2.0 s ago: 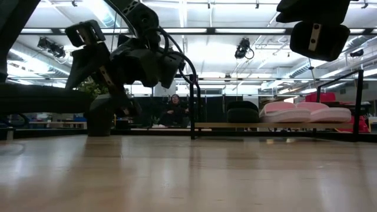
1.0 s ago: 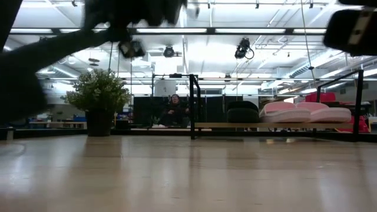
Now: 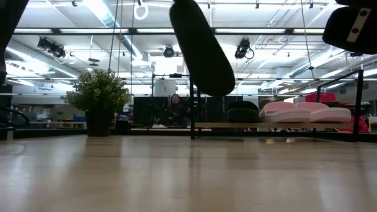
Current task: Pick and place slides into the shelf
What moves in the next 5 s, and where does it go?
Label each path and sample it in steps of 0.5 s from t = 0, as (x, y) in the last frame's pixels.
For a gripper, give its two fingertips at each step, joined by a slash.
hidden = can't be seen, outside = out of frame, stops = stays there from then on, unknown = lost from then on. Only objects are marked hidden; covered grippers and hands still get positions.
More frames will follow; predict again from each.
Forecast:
black slide sandal: (202, 48) (216, 36) (213, 69) (214, 83) (212, 94) (210, 106) (211, 107) (213, 108) (216, 110) stops
black slide sandal: (243, 112) (243, 112) (243, 112) (243, 112) (242, 112) (242, 112) (243, 112) (247, 112) (251, 112) stops
robot's left gripper: (184, 8)/(185, 6) outside (213, 42)/(212, 45) (214, 51)/(212, 54) (210, 68)/(208, 71) (209, 91)/(206, 94) (215, 95)/(214, 97) (218, 97)/(218, 99) (223, 99)/(224, 101) (222, 101)/(224, 102) (222, 88)/(223, 88)
robot's right gripper: outside (327, 1)/(324, 12) (303, 16)/(301, 25) (303, 16)/(301, 25) (304, 16)/(301, 24) (303, 15)/(301, 23) (304, 16)/(301, 24) (299, 17)/(297, 25) (299, 17)/(297, 25) (299, 17)/(297, 25) (305, 19)/(303, 26)

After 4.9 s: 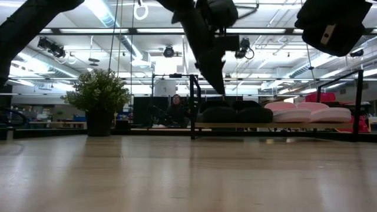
robot's left gripper: (220, 94)/(222, 95) (222, 63)/(223, 60) (209, 47)/(211, 45) (167, 30)/(167, 29) (137, 46)/(137, 45) (119, 22)/(119, 22) (107, 22)/(107, 22) (100, 20)/(100, 20) (103, 33)/(103, 32) (103, 57)/(103, 57) (99, 61)/(99, 61)
robot's right gripper: (300, 17)/(298, 25) (304, 25)/(303, 26) (308, 47)/(308, 47) (307, 54)/(307, 54) (308, 54)/(308, 55) (309, 55)/(310, 56) (310, 55)/(310, 56) (315, 59)/(316, 60) stops

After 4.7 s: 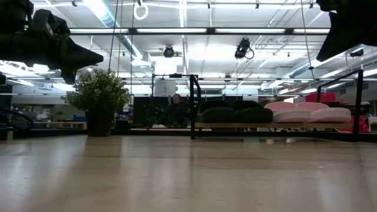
robot's left gripper: (102, 61)/(102, 61) (96, 60)/(96, 60) (93, 60)/(93, 60) (96, 55)/(92, 52) stops
robot's right gripper: (317, 60)/(318, 61) (317, 60)/(318, 61) (321, 62)/(321, 62) (310, 71)/(310, 71) (299, 81)/(299, 81) (293, 76)/(293, 76) (295, 65)/(295, 65) (301, 58)/(301, 58) (298, 48)/(298, 48) (296, 41)/(296, 41) (300, 48)/(300, 48)

